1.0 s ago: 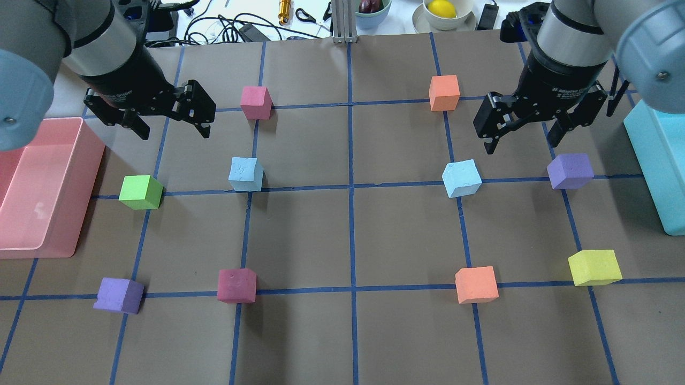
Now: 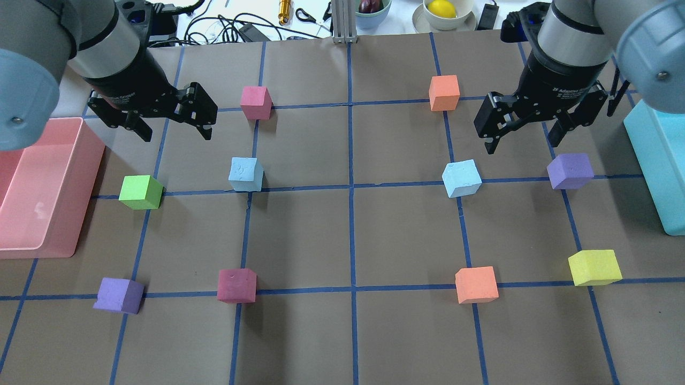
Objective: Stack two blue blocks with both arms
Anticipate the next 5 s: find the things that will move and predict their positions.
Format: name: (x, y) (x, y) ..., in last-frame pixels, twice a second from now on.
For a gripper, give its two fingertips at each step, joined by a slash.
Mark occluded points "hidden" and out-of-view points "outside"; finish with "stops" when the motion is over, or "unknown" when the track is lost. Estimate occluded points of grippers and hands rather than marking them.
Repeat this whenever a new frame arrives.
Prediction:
light blue block: (461, 179) (461, 179) (461, 179) (461, 179) (461, 179) (460, 179) (443, 177) (385, 202) (363, 213) (350, 220) (354, 233)
robot's left gripper: (154, 138)/(208, 136) (154, 139)/(209, 137) (160, 145)/(213, 142) (185, 153)/(232, 150) (209, 155)/(249, 153) (221, 160)/(258, 158) (228, 168)/(263, 168) (230, 172)/(263, 171) (238, 174)/(258, 173) (238, 168)/(255, 168) (240, 163)/(258, 163)
robot's right gripper: (491, 149)/(548, 143) (482, 152)/(536, 145) (458, 149)/(501, 143) (448, 162)/(487, 157) (446, 181)/(484, 176) (449, 184)/(476, 181) (438, 179)/(462, 177) (372, 206)/(397, 208) (339, 219)/(363, 222) (341, 228)/(365, 230) (341, 234)/(370, 237)

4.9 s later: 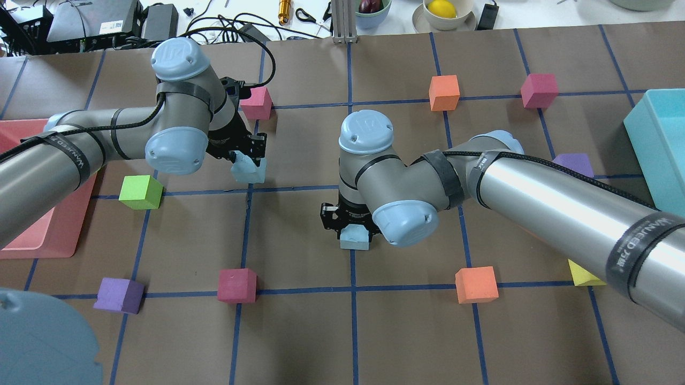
light blue block: (249, 167) (245, 166) (277, 179) (316, 199) (342, 213) (350, 218) (349, 219) stops
robot's left gripper: (239, 164)/(257, 164) (235, 163)/(254, 162) (259, 173)/(279, 171) (307, 195)/(328, 193) (335, 210)/(356, 210) (343, 215)/(364, 215) (337, 218)/(371, 217) (334, 210)/(377, 208) (335, 208)/(378, 206) (333, 204)/(376, 201) (276, 155)/(323, 153)
robot's right gripper: (343, 235)/(369, 238) (338, 221)/(379, 226) (370, 161)/(414, 170) (420, 115)/(469, 118) (471, 107)/(523, 109) (481, 114)/(536, 116) (484, 115)/(540, 117) stops

